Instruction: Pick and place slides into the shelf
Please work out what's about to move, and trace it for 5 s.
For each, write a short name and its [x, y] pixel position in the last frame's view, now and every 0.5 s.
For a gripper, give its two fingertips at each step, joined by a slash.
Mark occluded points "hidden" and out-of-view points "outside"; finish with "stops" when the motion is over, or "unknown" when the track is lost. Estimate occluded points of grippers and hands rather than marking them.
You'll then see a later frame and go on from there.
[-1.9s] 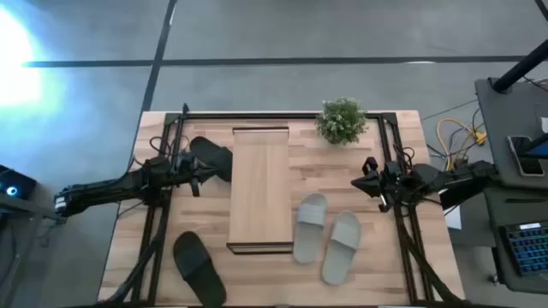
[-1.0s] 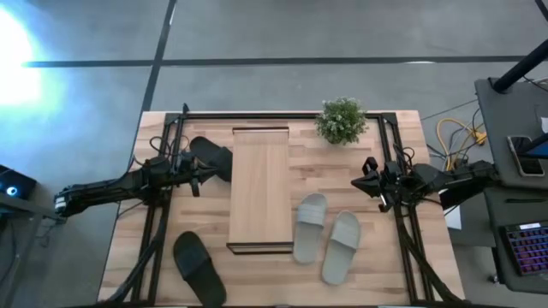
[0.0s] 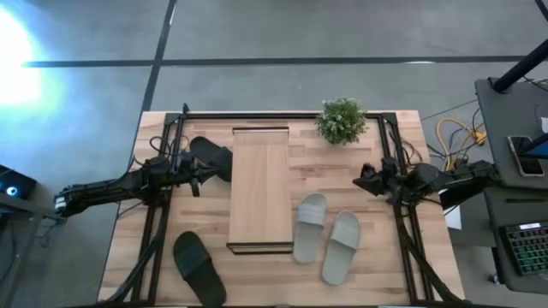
light gray slide sandal: [342, 247] [342, 247] [342, 247] [342, 247] [342, 247] [342, 247] [342, 247] [340, 248] [345, 255] [346, 256] [329, 213]
robot's right gripper: [352, 182]/[352, 182] [359, 177]/[359, 177] [334, 166]/[334, 166] [340, 213]/[340, 213] [359, 248]/[360, 247] [354, 255]/[363, 243] [340, 254]/[347, 241] [344, 241]/[349, 230] [349, 237]/[349, 236] [357, 241]/[357, 241] [326, 185]/[326, 185]

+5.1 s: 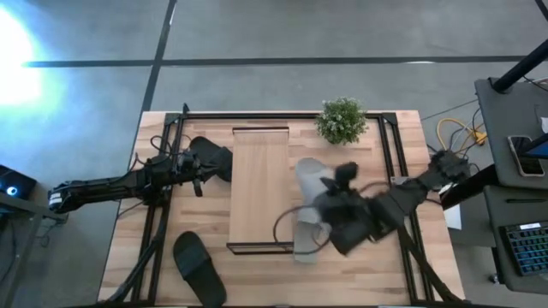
light gray slide sandal: [324, 198] [298, 168] [275, 161] [269, 162] [273, 166] [273, 168] stops
robot's left gripper: [223, 168]/[223, 168] [215, 169]/[215, 169] [210, 175]/[210, 175] [206, 172]/[206, 172] [208, 171]/[208, 171] [213, 172]/[213, 172] [216, 173]/[216, 173] [217, 174]/[217, 174] [220, 175]/[220, 175] [222, 166]/[222, 166] [223, 151]/[223, 151]
robot's right gripper: [321, 179]/[321, 178] [285, 153]/[285, 153] [259, 149]/[259, 148] [259, 150]/[257, 147] [266, 156]/[262, 150] [259, 163]/[255, 155] [264, 161]/[260, 153] [280, 162]/[277, 154] [306, 153]/[310, 144] [329, 180]/[333, 178] [333, 187]/[333, 186]

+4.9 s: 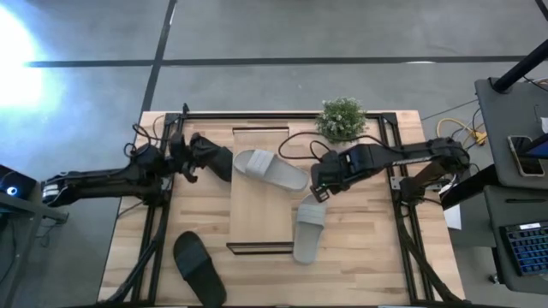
robot's left gripper: [219, 147]/[219, 147] [230, 159]/[230, 159] [234, 145]/[234, 145] [236, 148]/[236, 148] [230, 151]/[230, 152] [228, 151]/[228, 151] [218, 147]/[218, 147] [220, 151]/[220, 151] stops
robot's right gripper: [332, 185]/[332, 185] [333, 191]/[333, 191] [319, 201]/[320, 201] [308, 183]/[308, 182] [304, 172]/[304, 172] [306, 174]/[306, 174] [321, 197]/[322, 197] [328, 224]/[332, 214] [320, 224]/[324, 212] [315, 230]/[319, 218] [315, 219]/[319, 211]

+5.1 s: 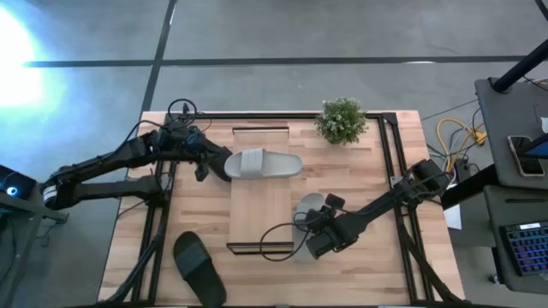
light gray slide sandal: [308, 228] [320, 231] [320, 225] [318, 216] [294, 214] [271, 211] [268, 210] [265, 209] stops
robot's left gripper: [220, 152]/[220, 152] [220, 153]/[220, 153] [221, 153]/[221, 153] [223, 154]/[223, 154] [217, 162]/[217, 162] [211, 159]/[211, 159] [210, 160]/[210, 160] [213, 160]/[213, 160] [213, 165]/[213, 165] [213, 191]/[213, 191] [212, 218]/[212, 218]
robot's right gripper: [315, 218]/[317, 212] [321, 214]/[321, 214] [339, 207]/[339, 206] [317, 191]/[317, 190] [281, 200]/[281, 200] [256, 196]/[256, 195] [254, 196]/[252, 193] [269, 197]/[265, 187] [284, 188]/[283, 179] [289, 196]/[289, 196] [290, 213]/[290, 213]

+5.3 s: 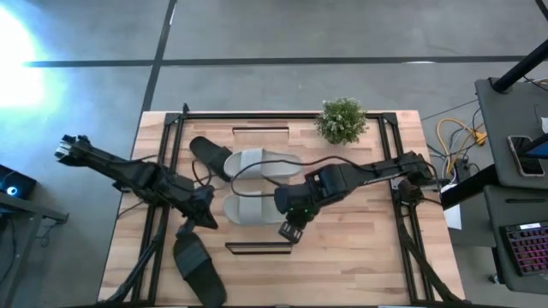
light gray slide sandal: [263, 209] [263, 209] [263, 209] [263, 203] [262, 198] [262, 192] stops
robot's left gripper: [217, 226]/[217, 226] [221, 231]/[221, 231] [225, 223]/[225, 223] [229, 209]/[229, 209] [230, 203]/[230, 203] [226, 202]/[226, 202] [200, 236]/[200, 236] [192, 245]/[192, 246] [190, 236]/[190, 238] [181, 241]/[182, 242] [185, 244]/[186, 246]
robot's right gripper: [291, 223]/[291, 223] [282, 231]/[282, 231] [278, 224]/[278, 224] [272, 212]/[273, 212] [273, 212]/[273, 212] [276, 210]/[276, 210] [297, 207]/[297, 207] [307, 227]/[312, 219] [327, 240]/[338, 229] [333, 244]/[344, 234] [332, 242]/[343, 232]

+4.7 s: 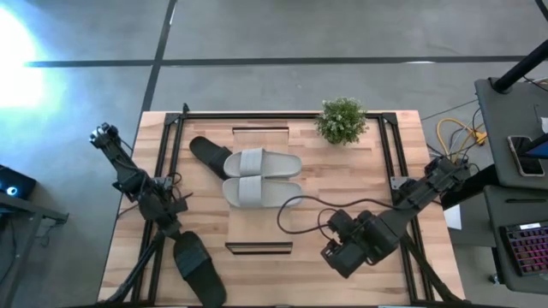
black slide sandal: [200, 269] [200, 269] [201, 274] [202, 276] [203, 276] [203, 276] [203, 279] [204, 282] [204, 284] [209, 276] [200, 258]
robot's left gripper: [182, 240]/[183, 242] [187, 245]/[188, 247] [193, 253]/[193, 255] [194, 258]/[194, 260] [192, 257]/[192, 259] [192, 258]/[192, 260] [194, 261]/[194, 263] [195, 268]/[195, 269] [196, 270]/[196, 270] [199, 260]/[199, 260] [189, 242]/[189, 242]

